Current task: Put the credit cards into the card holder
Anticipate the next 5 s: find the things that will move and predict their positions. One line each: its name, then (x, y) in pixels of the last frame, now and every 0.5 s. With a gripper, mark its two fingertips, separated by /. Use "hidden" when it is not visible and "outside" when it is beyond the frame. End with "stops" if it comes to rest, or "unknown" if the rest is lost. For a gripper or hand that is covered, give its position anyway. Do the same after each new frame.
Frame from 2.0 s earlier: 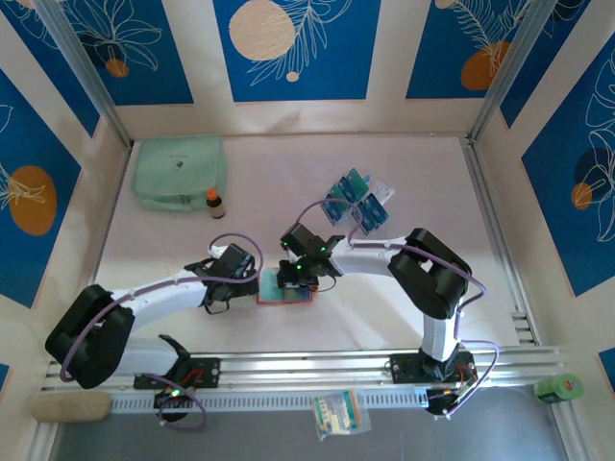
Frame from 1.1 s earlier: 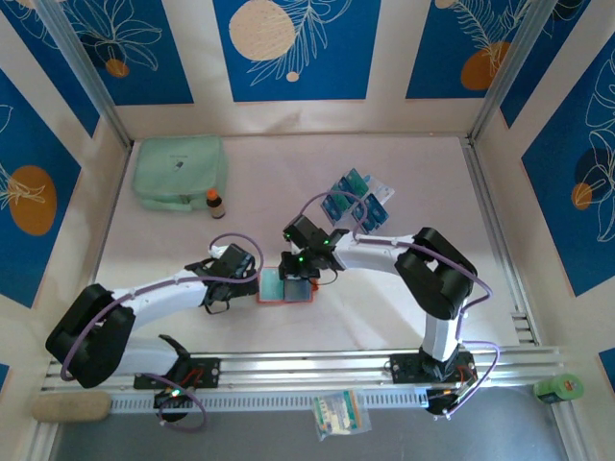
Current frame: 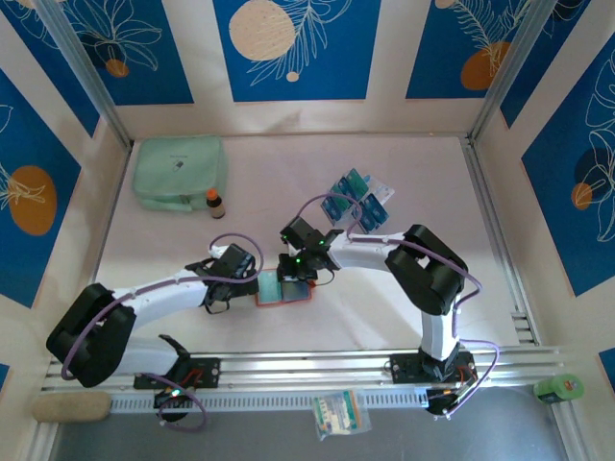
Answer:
robot's left gripper: (214, 287)/(248, 281) (214, 287)/(248, 281) (216, 285)/(250, 279) (212, 275)/(245, 268) (219, 266)/(253, 261) (235, 260)/(268, 255) (251, 262)/(283, 260) (256, 267)/(289, 267) (258, 270)/(290, 272) (257, 277)/(288, 280) (257, 278)/(286, 281)
robot's right gripper: (282, 279)/(283, 279) (279, 279)/(280, 279) (296, 265)/(307, 265) (306, 273)/(320, 272) (308, 276)/(319, 276) (327, 278)/(327, 278) (323, 268)/(329, 268) (314, 272)/(315, 272) (308, 272)/(308, 272) (305, 271)/(305, 271) (306, 266)/(309, 267)

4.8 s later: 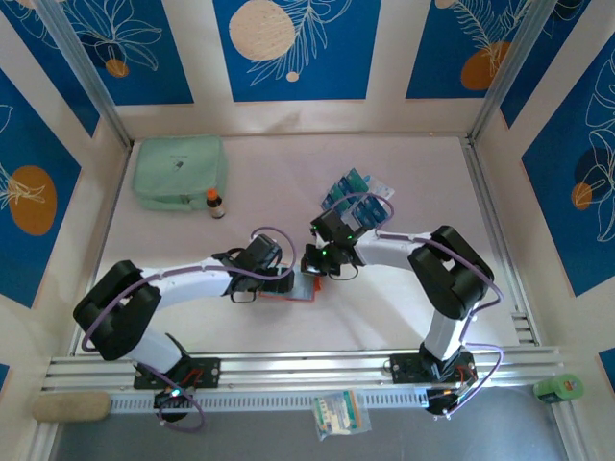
robot's right gripper: (305, 269)/(305, 270) (306, 267)/(310, 268) (306, 271)/(307, 271) (299, 274)/(299, 274) (298, 274)/(299, 274) (297, 269)/(302, 270) (295, 274)/(302, 275) stops

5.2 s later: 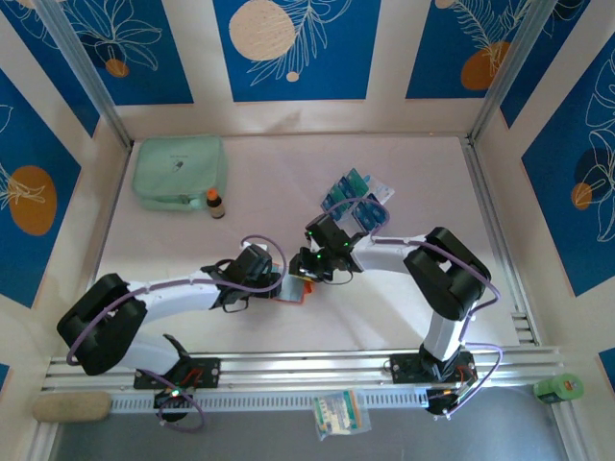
red card holder: (279, 283) (279, 283) (279, 283) (279, 283) (279, 283) (279, 283) (279, 283) (279, 283) (286, 282) (291, 281) (291, 281)
robot's left gripper: (253, 280)/(275, 283) (253, 281)/(275, 282) (253, 279)/(276, 281) (241, 268)/(272, 269) (230, 265)/(261, 264) (229, 277)/(260, 277) (228, 279)/(260, 280) (230, 277)/(263, 277) (238, 274)/(270, 276) stops
robot's right gripper: (293, 273)/(301, 275) (289, 270)/(300, 274) (288, 271)/(297, 274) (277, 262)/(290, 265) (257, 256)/(271, 261) (256, 256)/(270, 261) (286, 262)/(302, 264) (310, 281)/(320, 280) (325, 276)/(325, 276) (325, 266)/(336, 266) (350, 213)/(364, 212)

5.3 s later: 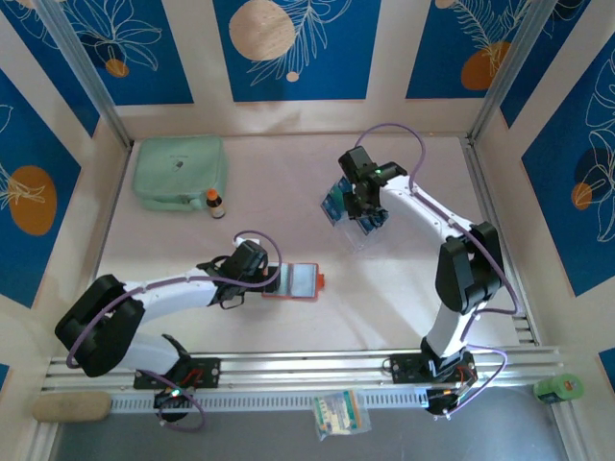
blue credit card: (364, 218) (363, 217) (362, 215) (361, 210) (333, 229) (305, 259) (295, 266) (293, 269) (292, 271) (291, 274) (291, 276)
robot's right gripper: (359, 212)/(370, 210) (365, 214)/(375, 211) (366, 214)/(368, 213) (364, 204)/(365, 204) (341, 218)/(342, 218) (310, 260)/(310, 260) (302, 262)/(302, 262) (300, 265)/(300, 265) (300, 268)/(301, 268) stops

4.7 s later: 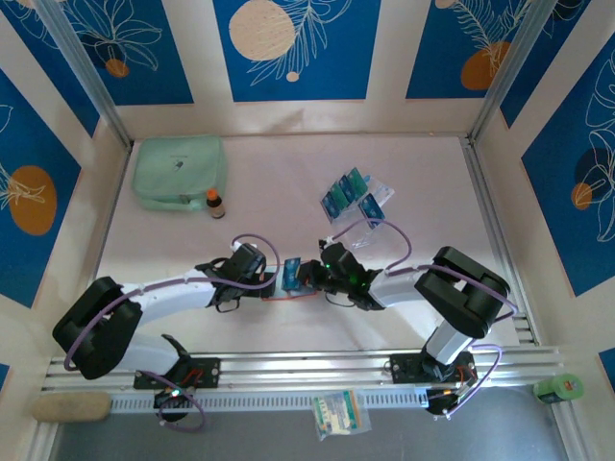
blue credit card: (291, 275) (291, 278) (291, 279) (291, 281) (289, 282) (286, 282) (286, 282) (285, 282) (278, 283) (273, 283) (270, 283)
robot's left gripper: (233, 279)/(266, 282) (234, 279)/(266, 282) (234, 279)/(266, 282) (233, 279)/(266, 282) (233, 280)/(266, 282) (233, 279)/(266, 281) (225, 274)/(259, 273) (221, 282)/(254, 280) (220, 279)/(254, 277) (214, 281)/(248, 278) (215, 284)/(248, 281)
robot's right gripper: (300, 271)/(300, 271) (299, 274)/(299, 274) (299, 277)/(299, 277) (300, 280)/(300, 280) (297, 281)/(298, 282) (288, 280)/(298, 282) (293, 274)/(296, 274) (287, 279)/(289, 279) (280, 280)/(281, 279) (284, 277)/(286, 276) (285, 281)/(286, 281)

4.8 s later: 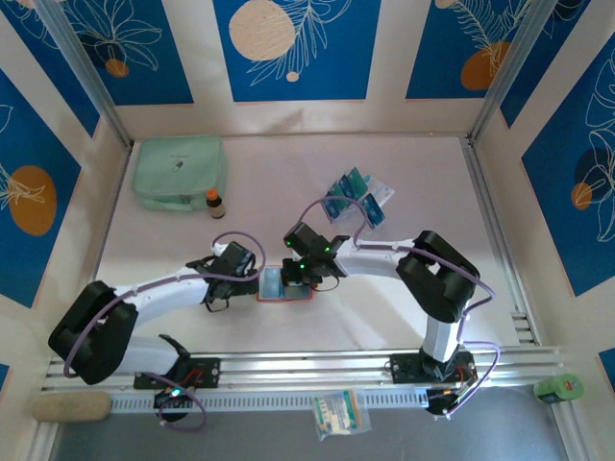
robot's left gripper: (214, 284)/(248, 281) (215, 284)/(248, 281) (215, 281)/(248, 277) (216, 266)/(250, 261) (227, 264)/(261, 261) (244, 272)/(277, 272) (250, 275)/(283, 277) (251, 275)/(284, 276) (250, 279)/(280, 281) stops
robot's right gripper: (286, 281)/(287, 281) (280, 281)/(281, 281) (279, 281)/(279, 281) (284, 271)/(284, 271) (300, 262)/(301, 262) (302, 264)/(303, 264) (302, 268)/(303, 268) (297, 271)/(298, 271) (296, 271)/(296, 271) (295, 270)/(299, 271) (290, 271)/(298, 272)

